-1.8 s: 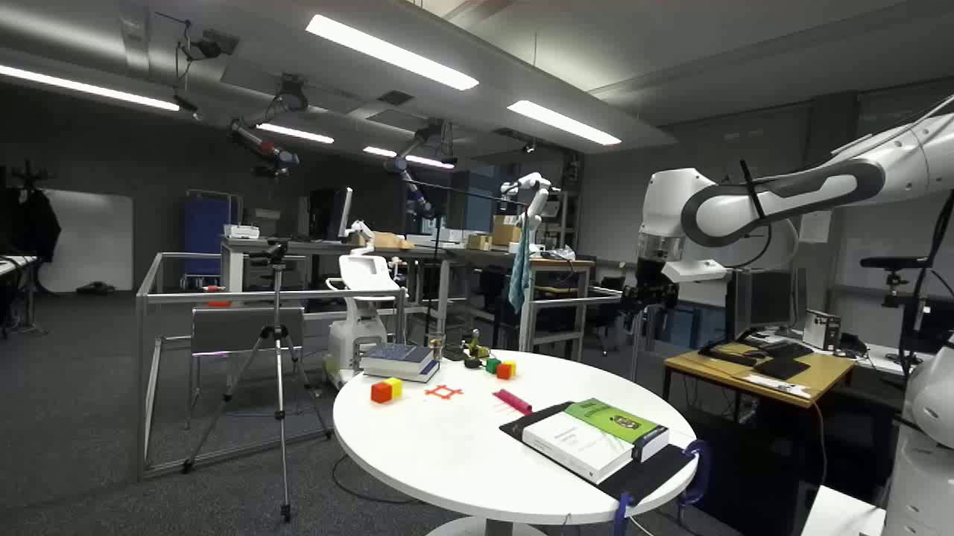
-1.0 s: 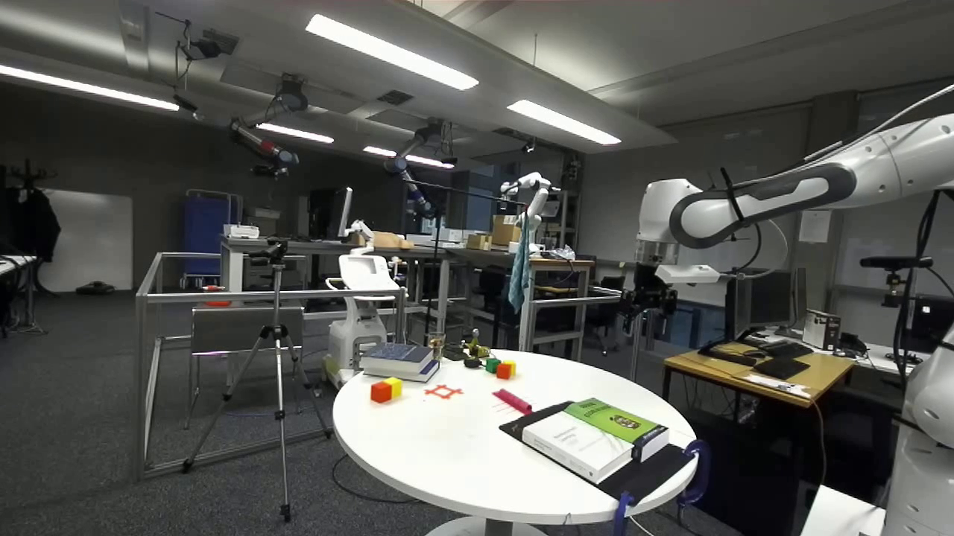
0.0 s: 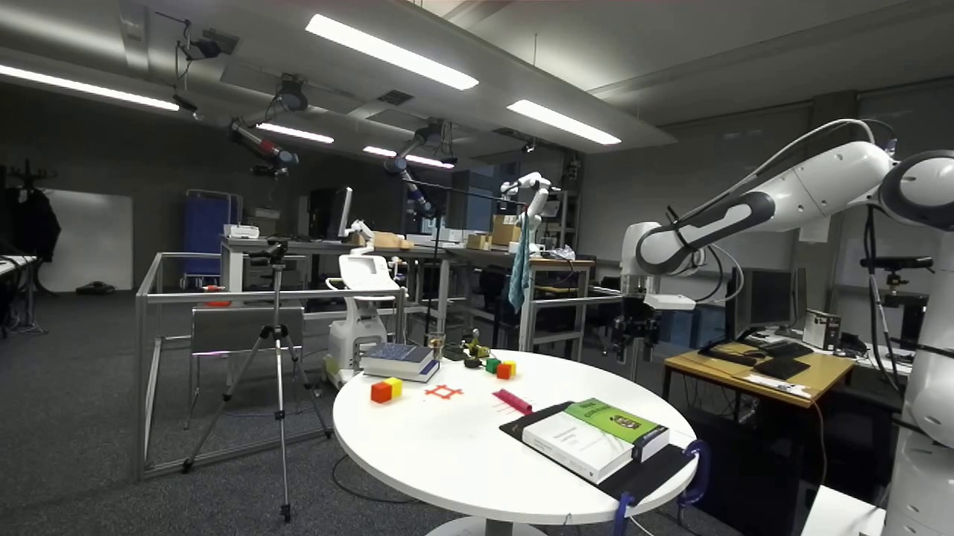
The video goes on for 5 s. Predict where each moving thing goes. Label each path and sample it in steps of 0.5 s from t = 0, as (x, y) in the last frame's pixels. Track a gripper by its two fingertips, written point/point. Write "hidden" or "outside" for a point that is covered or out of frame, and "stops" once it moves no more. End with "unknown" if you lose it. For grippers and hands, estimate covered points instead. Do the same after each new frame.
gripper: (646, 362)/(622, 364) (642, 371)/(620, 375) (639, 372)/(617, 376) (639, 372)/(617, 376) (634, 383)/(613, 389) (627, 396)/(609, 403) (617, 413)/(600, 420) (602, 420)/(587, 427) (599, 427)/(586, 434) stops

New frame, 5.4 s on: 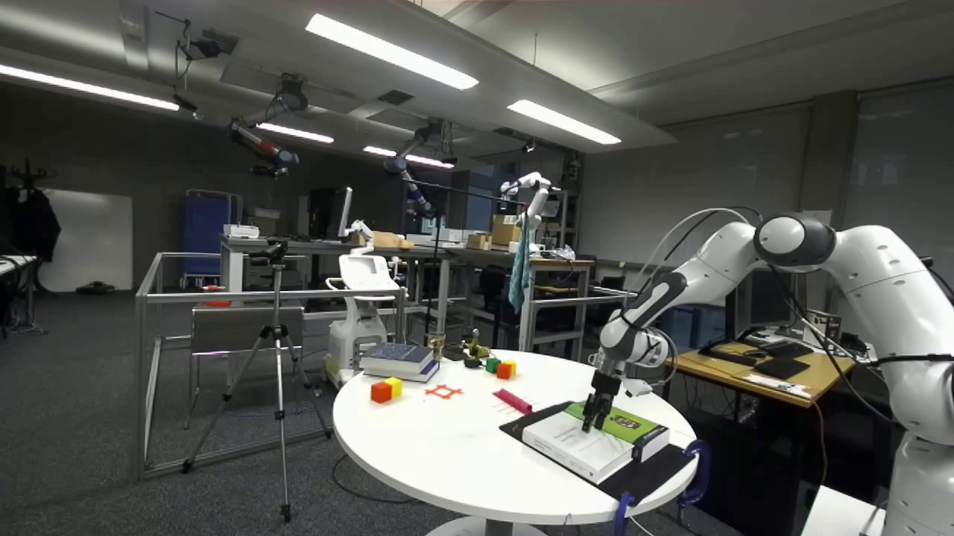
gripper: (597, 429)/(586, 433) (598, 428)/(586, 431) (599, 428)/(587, 431) (601, 427)/(589, 430) (607, 425)/(594, 428) (609, 419)/(595, 422) (612, 413)/(599, 418) (615, 386)/(604, 400) (618, 379)/(606, 397) (618, 384)/(607, 404) (612, 395)/(601, 416)

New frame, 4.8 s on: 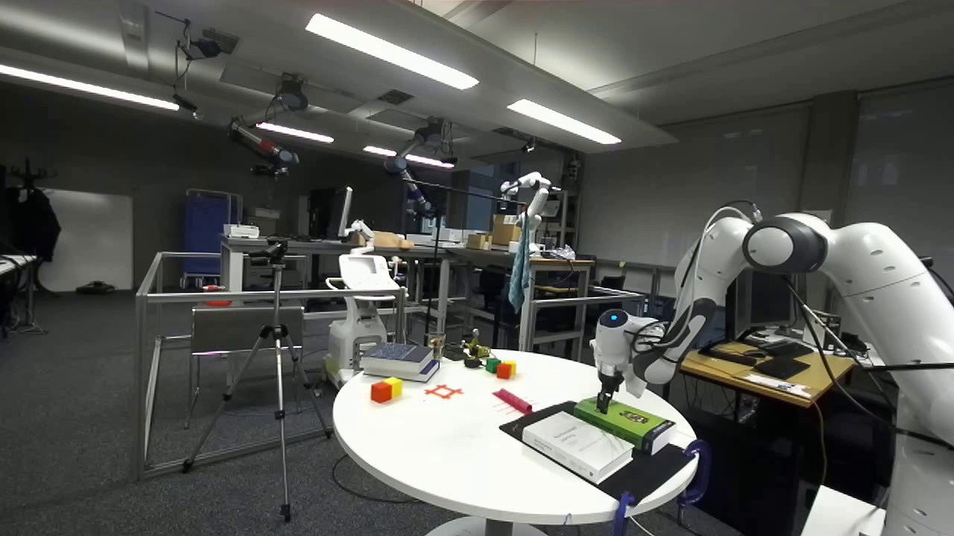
white book: (577, 445) (577, 445) (577, 445) (575, 446) (570, 449) (565, 452) (560, 455) (555, 458) (552, 461) (550, 463) (546, 467)
gripper: (614, 391)/(604, 411) (609, 400)/(597, 420) (610, 407)/(597, 427) (609, 409)/(596, 429) (603, 413)/(590, 433) (597, 415)/(585, 435) (590, 413)/(578, 433) (583, 415)/(570, 434) (579, 419)/(565, 437) stops

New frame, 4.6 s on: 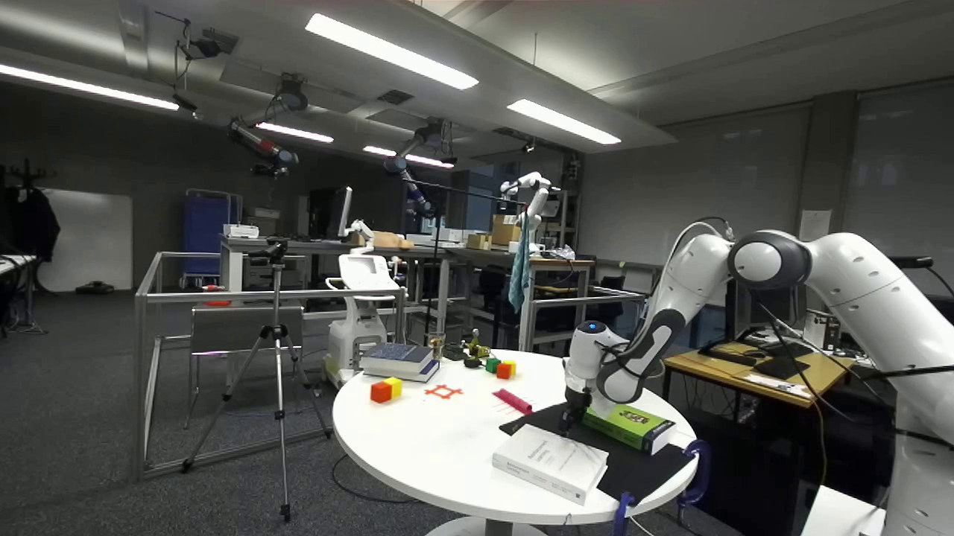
white book: (550, 463) (546, 468) (541, 472) (538, 476) (534, 479) (530, 482) (526, 485) (523, 487) stops
gripper: (578, 421)/(564, 438) (573, 424)/(560, 441) (570, 427)/(557, 445) (567, 430)/(555, 449) (561, 432)/(549, 452) (554, 435)/(542, 456) (546, 436)/(534, 458) (540, 436)/(529, 459) (536, 435)/(525, 457) stops

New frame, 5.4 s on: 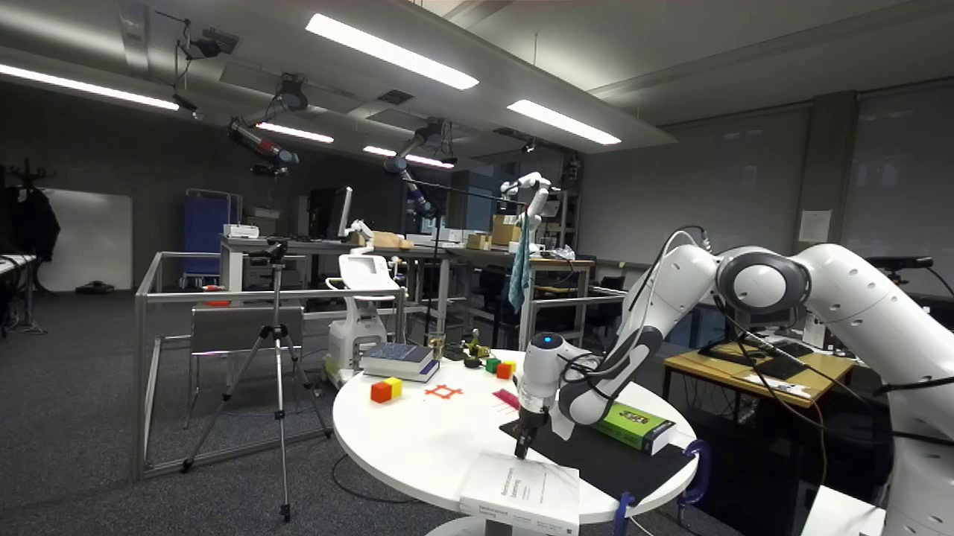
gripper: (531, 437)/(520, 461) (530, 438)/(519, 462) (529, 438)/(518, 463) (532, 424)/(520, 447) (530, 405)/(515, 425) (525, 406)/(511, 427) (524, 427)/(509, 450) stops

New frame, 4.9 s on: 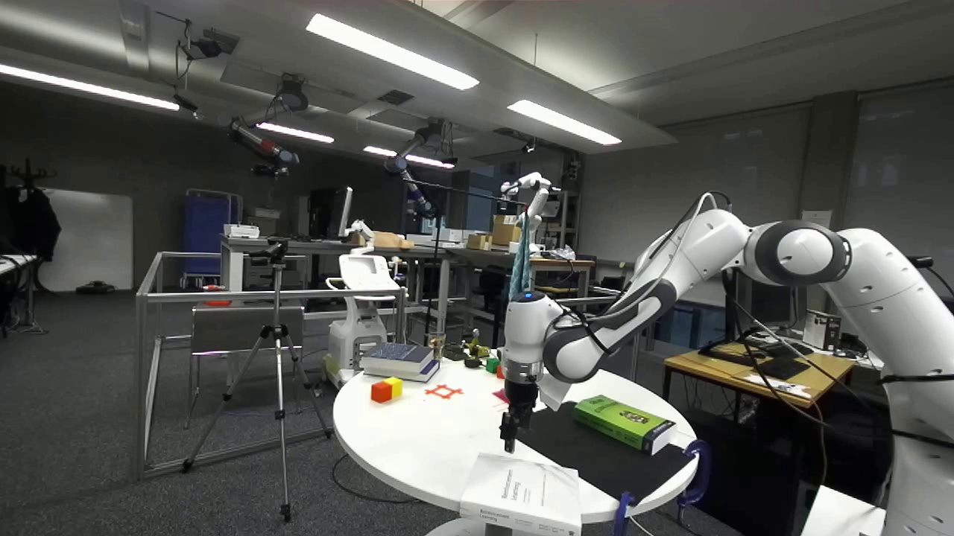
gripper: (524, 428)/(509, 450) (522, 430)/(507, 453) (512, 439)/(498, 466) (510, 456)/(495, 489) (514, 466)/(499, 505) (520, 477)/(507, 523) (523, 484)/(517, 534) (520, 489)/outside (507, 483)/(505, 534) (499, 482)/(495, 531) (493, 486)/(487, 532)

